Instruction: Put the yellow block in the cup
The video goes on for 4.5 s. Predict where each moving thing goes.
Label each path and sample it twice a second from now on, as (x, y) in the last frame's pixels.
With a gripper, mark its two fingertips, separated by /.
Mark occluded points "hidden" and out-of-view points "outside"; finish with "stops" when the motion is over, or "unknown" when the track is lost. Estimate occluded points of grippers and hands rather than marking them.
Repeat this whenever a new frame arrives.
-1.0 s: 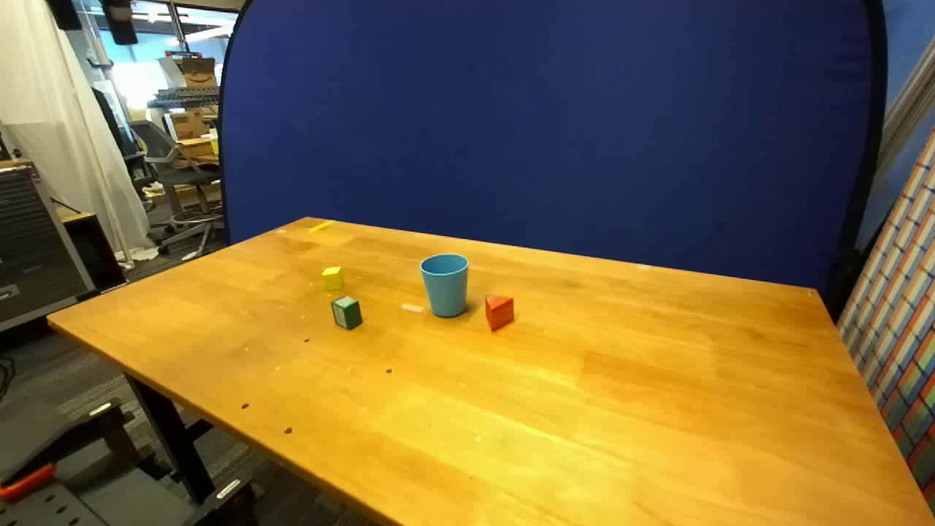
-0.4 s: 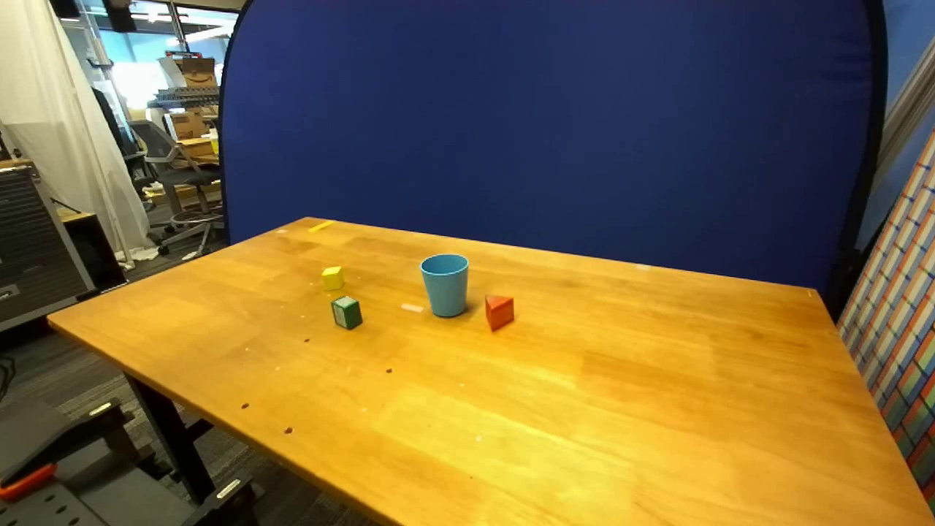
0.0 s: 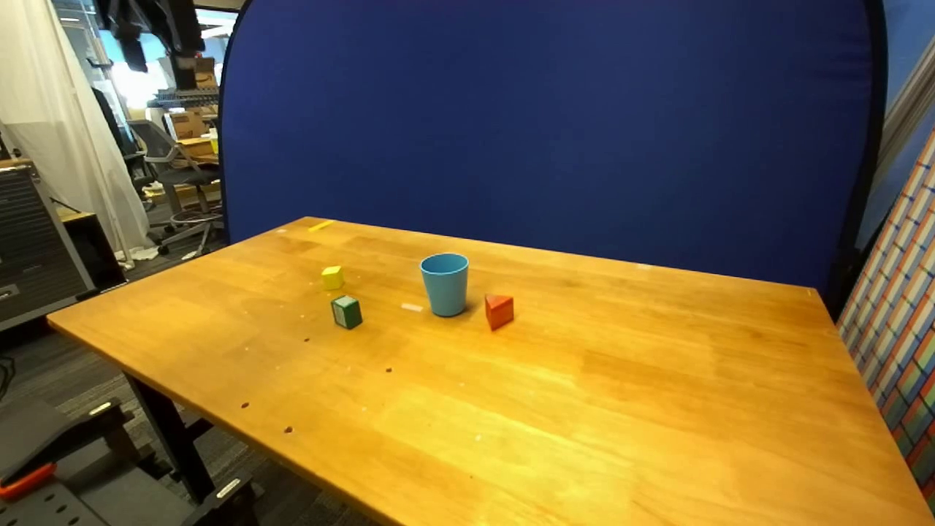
yellow block: (333, 278) (333, 278) (333, 278) (333, 278) (332, 278) (348, 266) (375, 246) (403, 226) (428, 234) hidden
gripper: (186, 85)/(141, 72) (271, 189)/(234, 173) (317, 235)/(288, 218) (332, 269)/(311, 251) (333, 291)/(320, 274) (338, 290)/(333, 282) (373, 260)/(369, 252) (401, 241)/(399, 233) (425, 253)/(424, 244) (426, 254)/(424, 236)

